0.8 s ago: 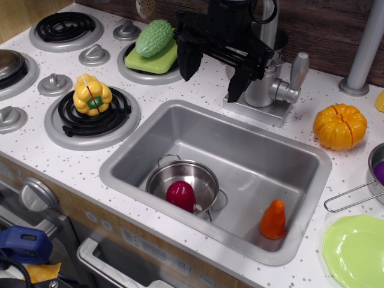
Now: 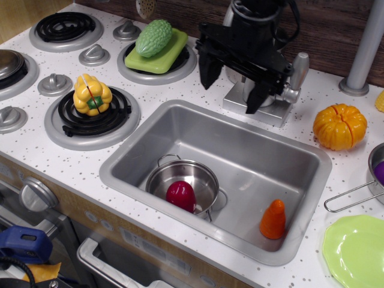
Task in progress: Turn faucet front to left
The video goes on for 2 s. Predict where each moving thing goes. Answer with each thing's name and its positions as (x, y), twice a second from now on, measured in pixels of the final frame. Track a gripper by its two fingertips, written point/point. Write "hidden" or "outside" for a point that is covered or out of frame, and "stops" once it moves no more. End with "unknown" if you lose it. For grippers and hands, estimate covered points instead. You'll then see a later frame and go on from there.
gray curved faucet spout: (247, 29) (243, 27) (240, 26) (238, 23) (236, 20)
black robot gripper: (206, 89)/(250, 113) (213, 75)/(254, 100) (219, 62)/(258, 86) (213, 49)/(247, 74) (203, 41)/(233, 65)

